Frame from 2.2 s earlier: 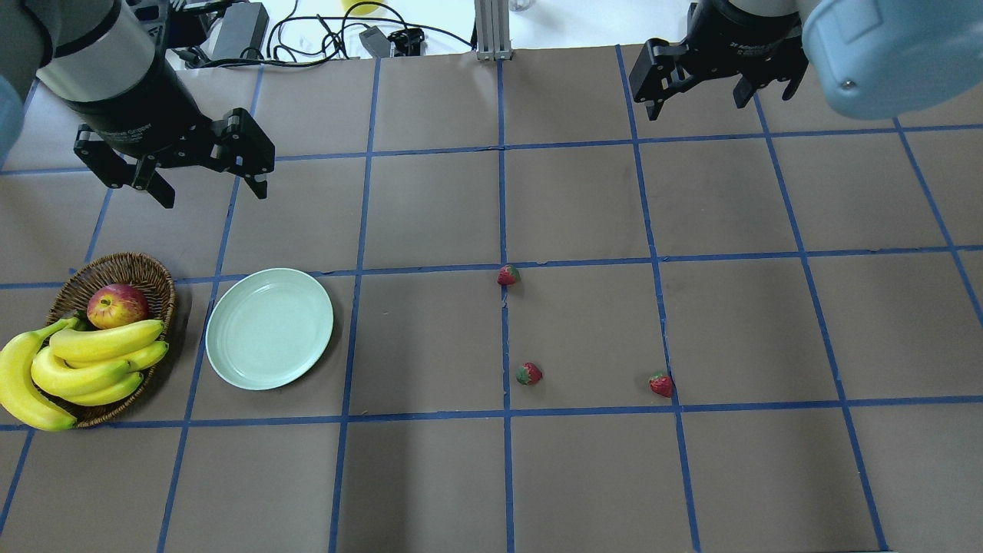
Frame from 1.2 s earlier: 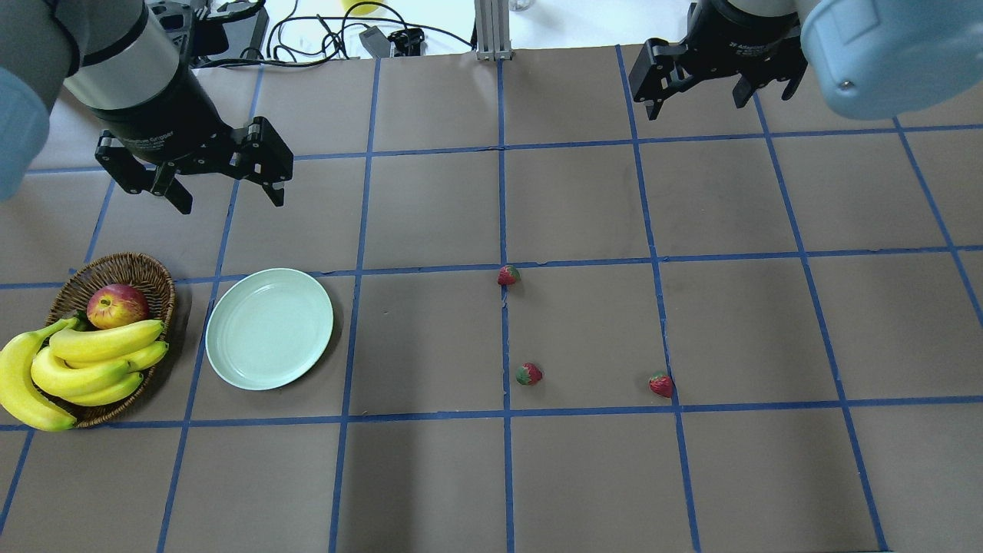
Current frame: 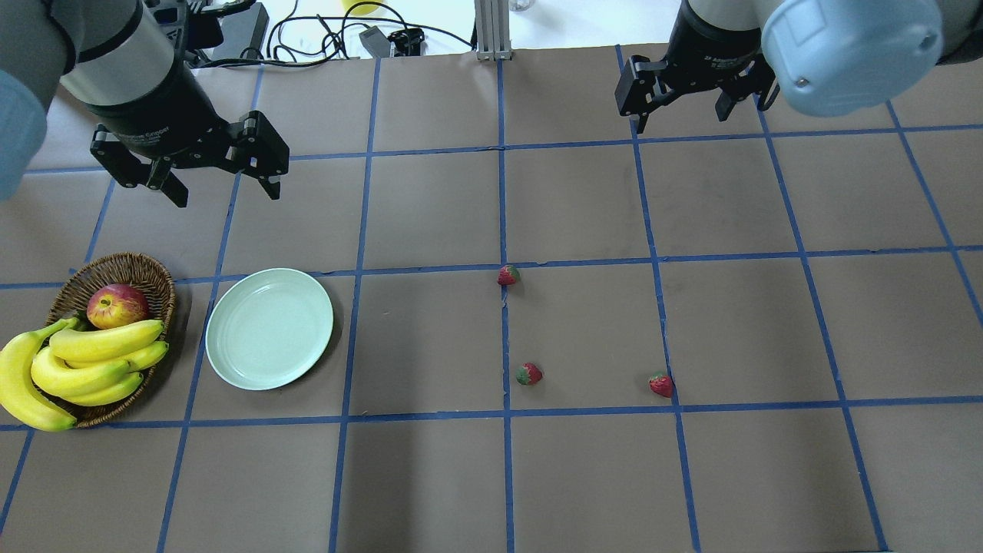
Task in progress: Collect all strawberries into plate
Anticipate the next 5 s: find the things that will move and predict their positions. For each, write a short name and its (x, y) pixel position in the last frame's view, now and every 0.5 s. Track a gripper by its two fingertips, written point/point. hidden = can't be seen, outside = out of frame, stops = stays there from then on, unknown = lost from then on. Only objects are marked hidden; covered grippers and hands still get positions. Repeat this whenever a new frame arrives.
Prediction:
red strawberry: (507, 276) (507, 276) (507, 276) (507, 276) (507, 276) (507, 276) (502, 271) (475, 271) (430, 291) (421, 311) (420, 312)
robot's left gripper: (189, 201)/(274, 193) (192, 201)/(276, 193) (194, 206)/(276, 198) (199, 214)/(280, 206) (202, 217)/(282, 209) (205, 219)/(284, 211) (207, 220)/(286, 212) (211, 225)/(289, 217) (208, 216)/(286, 207) (205, 213)/(283, 206) (200, 215)/(278, 207)
robot's right gripper: (641, 126)/(718, 115) (636, 136)/(712, 134) (567, 156)/(633, 164) (497, 204)/(554, 212) (487, 257)/(539, 266) (491, 272)/(532, 280) (501, 273)/(520, 276) (472, 265)/(491, 268) (424, 293)/(443, 297) (409, 308)/(440, 316) (417, 293)/(471, 303)

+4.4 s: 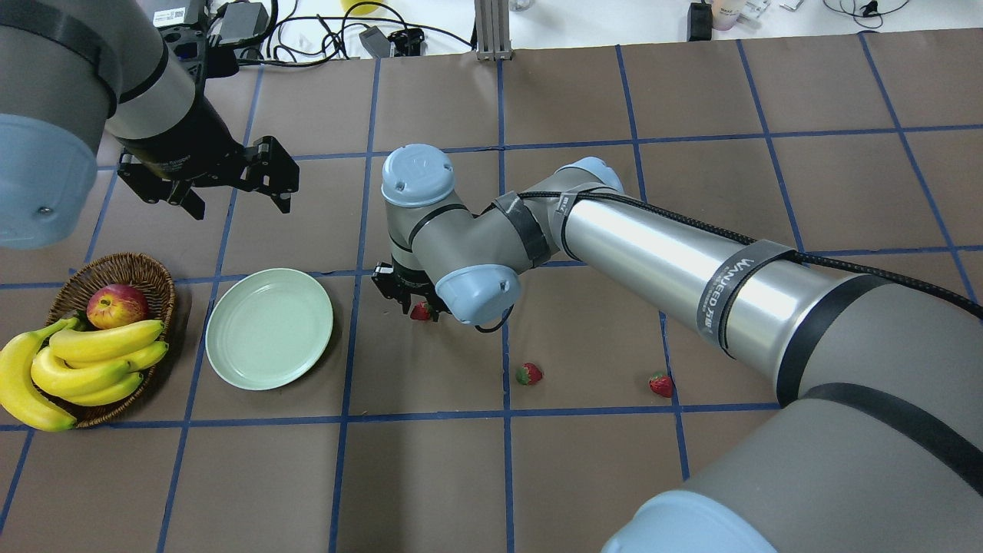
red strawberry: (528, 373) (528, 373) (528, 373) (528, 373) (529, 374) (529, 376) (527, 376) (510, 360) (485, 336) (460, 323) (452, 324)
robot's right gripper: (412, 308)/(437, 315) (409, 295)/(463, 307) (475, 304)/(532, 309) (506, 352)/(561, 357) (515, 365)/(557, 366) (520, 375)/(554, 375) (517, 375)/(550, 375) (516, 376)/(539, 376) (486, 341)/(508, 343) (447, 318)/(469, 321) (430, 306)/(482, 314)

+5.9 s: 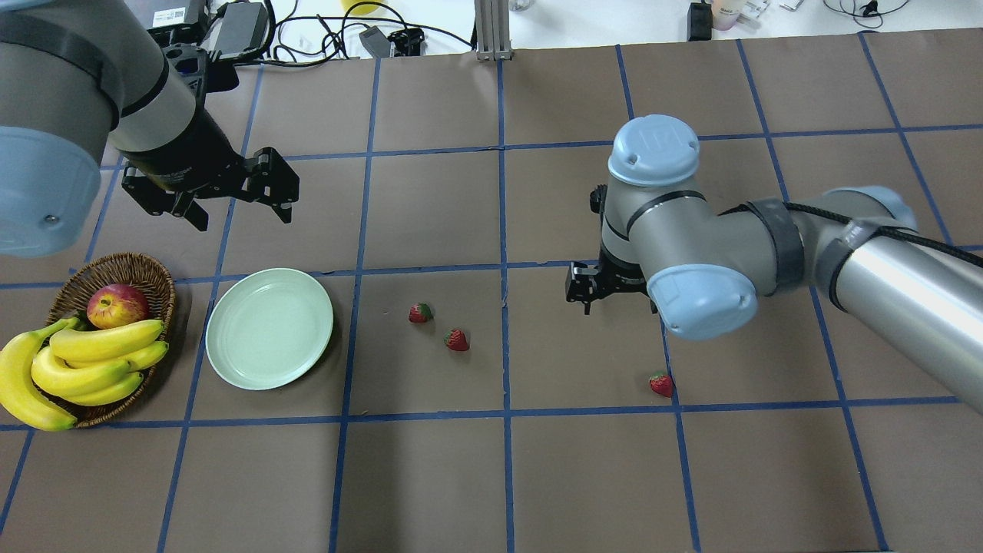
red strawberry: (662, 384) (662, 384) (662, 384) (656, 384) (635, 367) (544, 319) (479, 301) (452, 294) (454, 298) stops
robot's right gripper: (588, 307)/(649, 306) (628, 357)/(690, 356) (624, 389)/(681, 390) (640, 393)/(666, 393) (626, 373)/(647, 375) (536, 324)/(555, 329) (462, 307)/(480, 313) (442, 297)/(460, 303) (433, 292)/(470, 305) (446, 275)/(489, 287) (552, 199)/(602, 209)

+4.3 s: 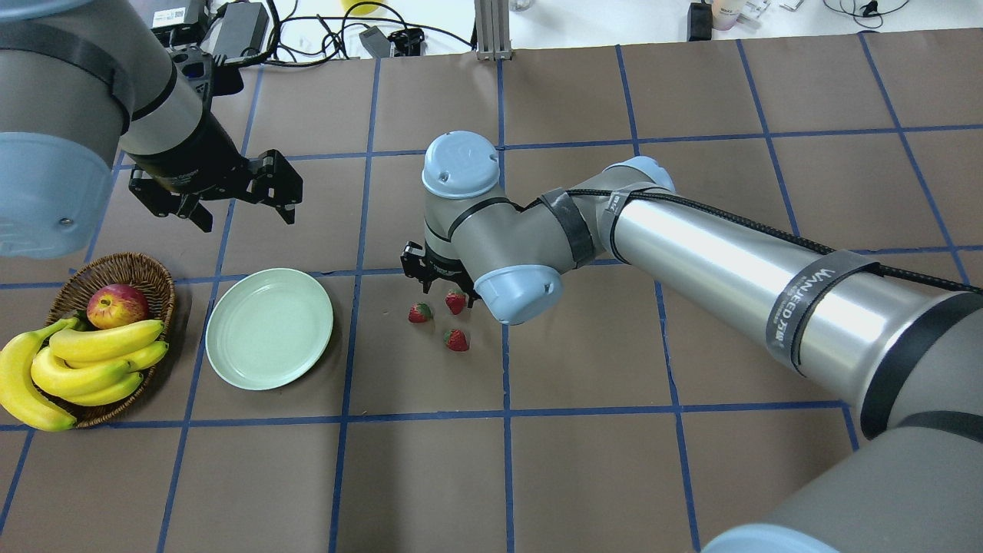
red strawberry: (419, 313) (419, 313) (419, 313) (419, 313) (419, 313) (419, 313) (419, 313) (419, 313) (419, 313) (411, 302) (357, 287)
robot's left gripper: (213, 226)/(289, 217) (214, 228)/(290, 220) (220, 232)/(295, 224) (228, 250)/(303, 244) (258, 268)/(329, 257) (312, 294)/(373, 273) (353, 308)/(406, 283) (375, 321)/(425, 296) (385, 325)/(431, 302) (405, 316)/(424, 306) (363, 267)/(384, 261)
robot's right gripper: (433, 288)/(473, 301) (498, 234)/(544, 245) (599, 161)/(656, 168) (621, 109)/(703, 114) (629, 119)/(709, 112) (648, 123)/(729, 114) (648, 124)/(730, 115) (648, 126)/(729, 116) (649, 134)/(731, 125) stops

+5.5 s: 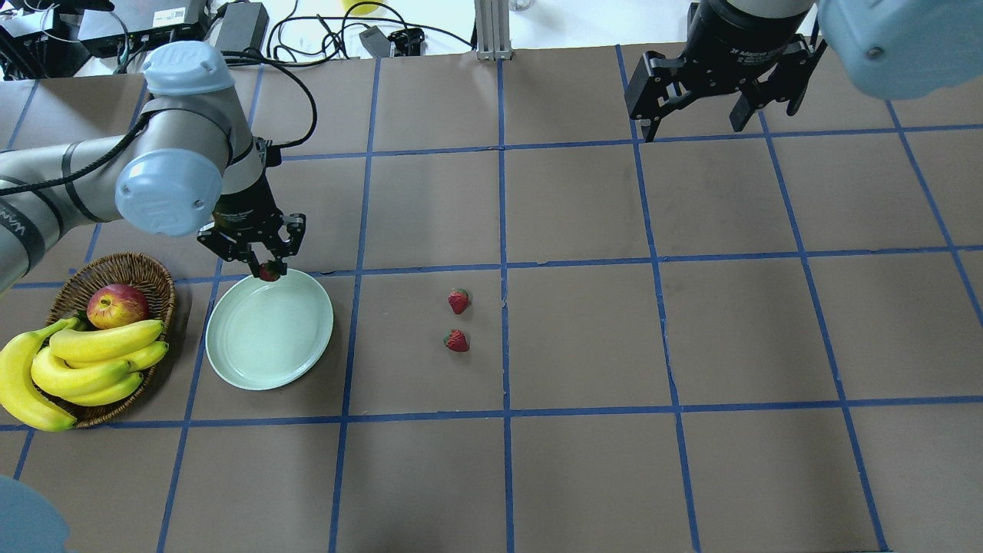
red strawberry: (270, 270) (242, 300) (235, 326) (231, 341) stops
red strawberry: (459, 301) (459, 301) (459, 301) (459, 301) (459, 301) (459, 301) (459, 301) (457, 299) (431, 281) (405, 263) (321, 283)
robot's left gripper: (264, 271)/(286, 269) (231, 301)/(254, 299) (224, 309)/(253, 305) (235, 301)/(296, 291) (302, 278)/(363, 270) (364, 271)/(423, 270) (403, 277)/(458, 278) (422, 289)/(474, 291) (438, 306)/(462, 307) (408, 272)/(424, 273) (307, 276)/(323, 276)

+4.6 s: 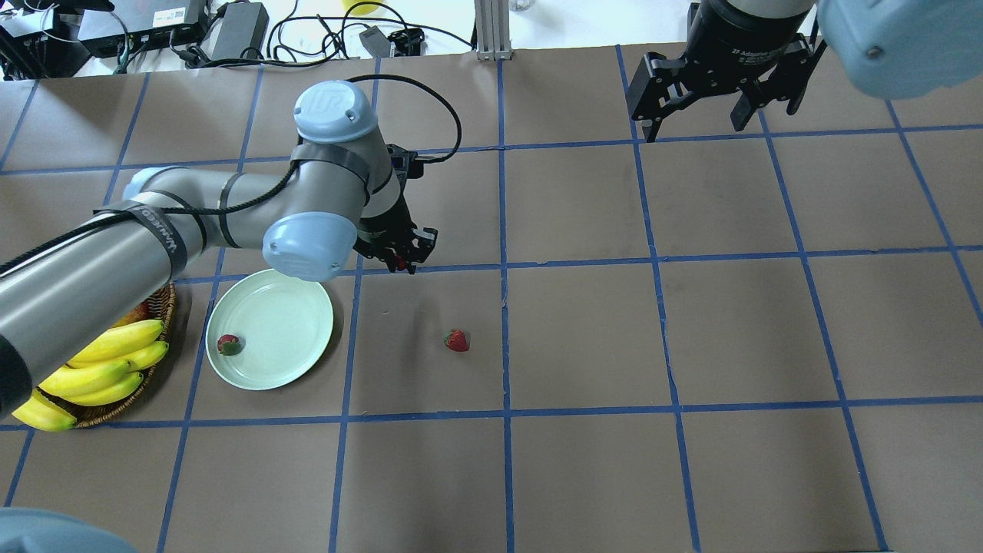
red strawberry: (456, 339) (456, 339) (456, 339) (456, 339) (456, 339) (456, 339) (456, 339) (452, 339) (425, 309) (337, 280) (276, 286)
red strawberry: (402, 261) (310, 286) (270, 320) (273, 334) stops
robot's left gripper: (397, 269)/(413, 270) (296, 281)/(312, 281) (256, 322)/(276, 320) (248, 292)/(303, 292) (329, 280)/(386, 289) (384, 304)/(441, 309) (412, 331)/(467, 330) (426, 345)/(470, 343) (428, 322)/(448, 322) (329, 273)/(349, 275) (263, 293)/(282, 295)

